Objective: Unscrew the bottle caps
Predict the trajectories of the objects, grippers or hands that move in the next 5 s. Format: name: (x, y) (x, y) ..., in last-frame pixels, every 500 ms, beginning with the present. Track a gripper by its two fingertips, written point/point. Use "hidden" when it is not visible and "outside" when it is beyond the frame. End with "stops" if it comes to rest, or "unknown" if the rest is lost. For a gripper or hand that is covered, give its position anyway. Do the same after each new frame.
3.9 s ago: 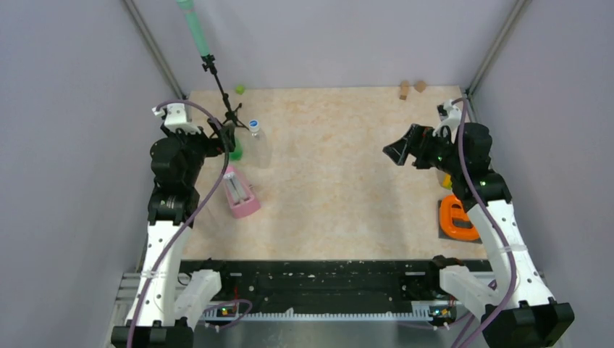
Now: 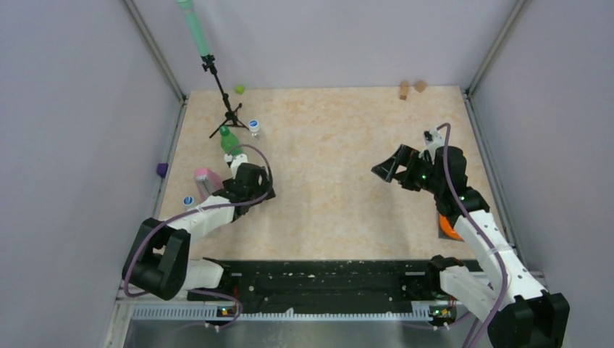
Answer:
clear plastic bottle: (203, 215) (203, 215) (203, 215) hidden hidden hidden hidden hidden hidden hidden (220, 212)
robot's left gripper: (245, 199)/(269, 190) (239, 190)/(264, 182) (258, 167)/(285, 163) (210, 180)/(236, 166) (184, 199)/(209, 183) (178, 205)/(200, 190) (181, 204)/(201, 191) (183, 205)/(199, 195) (185, 203)/(193, 197) (199, 199)/(208, 195) (220, 201)/(229, 198)
robot's right gripper: (373, 169)/(393, 175) (372, 169)/(392, 176) (371, 170)/(390, 176) (369, 170)/(389, 177) (369, 172)/(389, 179) (370, 172)/(389, 179) (370, 174)/(390, 181) (370, 174)/(389, 181) (370, 175)/(389, 182) (371, 176)/(390, 183) (368, 183)/(385, 187)

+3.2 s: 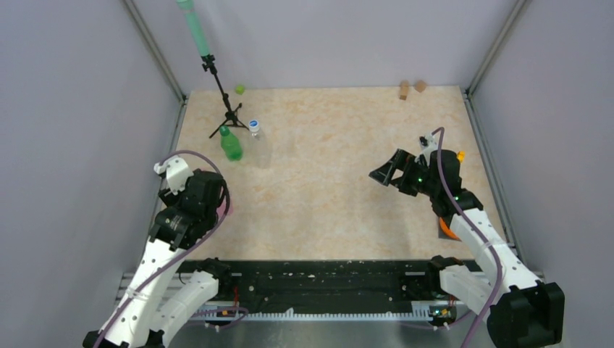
clear plastic bottle: hidden hidden hidden hidden (244, 215) (289, 227) (312, 244) (323, 248) (326, 252) (324, 240) (327, 207)
robot's left gripper: (181, 204)/(201, 192) (184, 204)/(196, 195) (186, 202)/(194, 197) (208, 199)/(217, 196) (235, 198)/(243, 197) (276, 200)/(282, 202) (310, 211)/(313, 215) (323, 213)/(325, 218) (324, 215)/(326, 219) (317, 197)/(328, 211) (285, 161)/(309, 172)
robot's right gripper: (370, 174)/(390, 181) (370, 175)/(389, 182) (370, 174)/(389, 182) (371, 185)/(391, 190) (360, 187)/(376, 189) (333, 218)/(347, 209) (323, 226)/(333, 212) (320, 234)/(327, 217) (317, 237)/(320, 226) (314, 224)/(319, 217) (332, 175)/(339, 177)

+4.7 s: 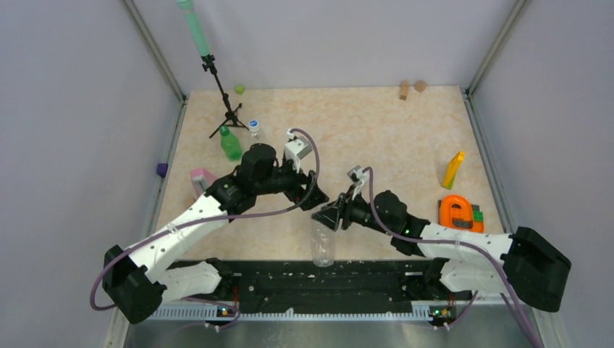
clear plastic bottle: (322, 236) (329, 195) (335, 193) (335, 193) (334, 197) (334, 198) (332, 200) (334, 203) (337, 206) stops
white and blue bottle cap: hidden (344, 163) (354, 166) (355, 168) (355, 167) (355, 167) (354, 170) (356, 172) (359, 175) stops
robot's left gripper: (311, 181)/(328, 198) (287, 174)/(310, 184) (316, 186)/(329, 203) (325, 195)/(335, 209) (331, 200)/(337, 209) (333, 202)/(340, 211) (336, 203)/(342, 211) (337, 203)/(343, 212) (337, 203)/(344, 212) (339, 207)/(346, 217) (342, 206)/(347, 216)
robot's right gripper: (313, 213)/(320, 207) (335, 173)/(342, 177) (357, 173)/(361, 178) (343, 176)/(346, 180) (342, 175)/(345, 179) (343, 176)/(346, 179) (341, 178)/(344, 180) (345, 179)/(347, 182) (346, 182)/(349, 185) stops

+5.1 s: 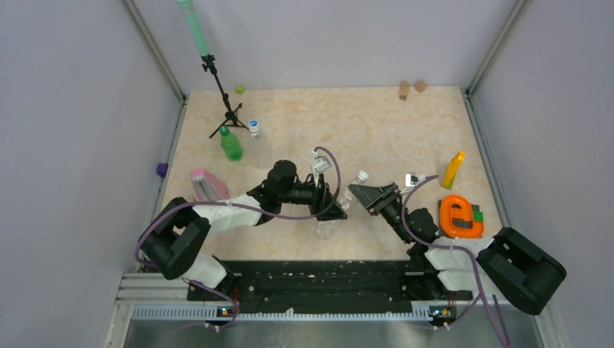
clear plastic bottle: (339, 208) (339, 208) (332, 201) (322, 204) (318, 208) (318, 209) stops
white and blue bottle cap: (362, 176) (363, 177) (355, 175) (351, 189) (351, 199) stops
robot's left gripper: (343, 208)/(348, 216) (342, 208)/(347, 216) (334, 203)/(341, 213) (323, 213)/(328, 228) (318, 209)/(324, 224) (317, 210)/(323, 225) (317, 209)/(323, 224) (319, 200)/(331, 224) (318, 199)/(333, 224) (321, 208)/(330, 223) (321, 209)/(329, 224)
robot's right gripper: (350, 184)/(352, 187) (350, 185)/(353, 187) (351, 188)/(358, 192) (349, 194)/(358, 195) (349, 202)/(355, 203) (350, 196)/(356, 198) (350, 194)/(353, 195) (349, 192)/(351, 193) (349, 195)/(352, 196) stops

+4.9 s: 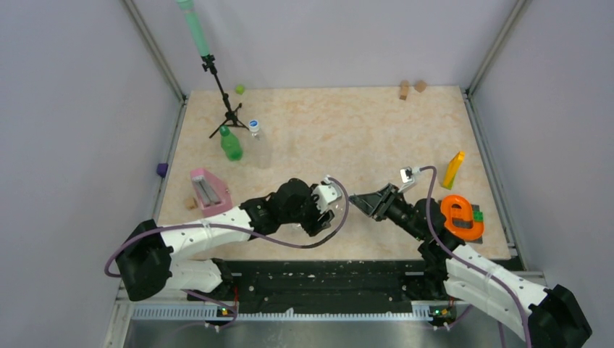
clear plastic bottle: (321, 212) (315, 212) (314, 212) (315, 217) (306, 212) (301, 212) (303, 216) (304, 219) stops
white and blue bottle cap: (352, 199) (347, 202) (348, 207) (349, 216) hidden hidden (335, 207) (336, 209) (336, 209) (336, 209) (339, 214)
robot's left gripper: (321, 209)/(329, 224) (317, 210)/(324, 227) (317, 216)/(321, 232) (315, 222)/(319, 238) (312, 214)/(317, 229) (301, 204)/(307, 219) (305, 205)/(310, 221) (306, 206)/(311, 222) (307, 204)/(311, 219) (306, 204)/(311, 220) (310, 212)/(314, 228)
robot's right gripper: (350, 197)/(353, 197) (346, 205)/(348, 203) (347, 214)/(350, 211) (345, 221)/(348, 217) (340, 225)/(348, 213) (343, 202)/(352, 201) (339, 202)/(346, 205) (338, 203)/(342, 205) (337, 205)/(342, 208) (335, 207)/(338, 208) (338, 215)/(341, 210)

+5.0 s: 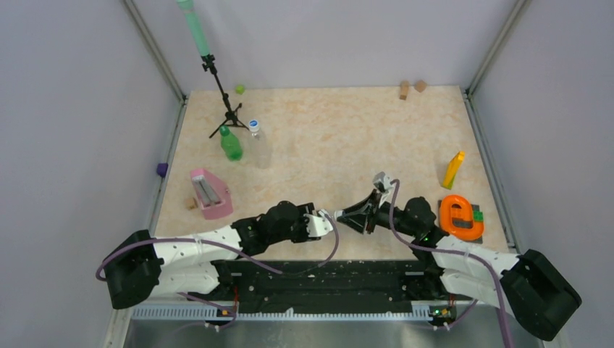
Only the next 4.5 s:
robot's right gripper: (338, 215)/(341, 211) (337, 213)/(344, 206) (336, 202)/(342, 203) (336, 204)/(339, 205) (336, 205)/(338, 206) (339, 215)/(341, 212) (336, 213)/(342, 208) (334, 204)/(341, 203) stops

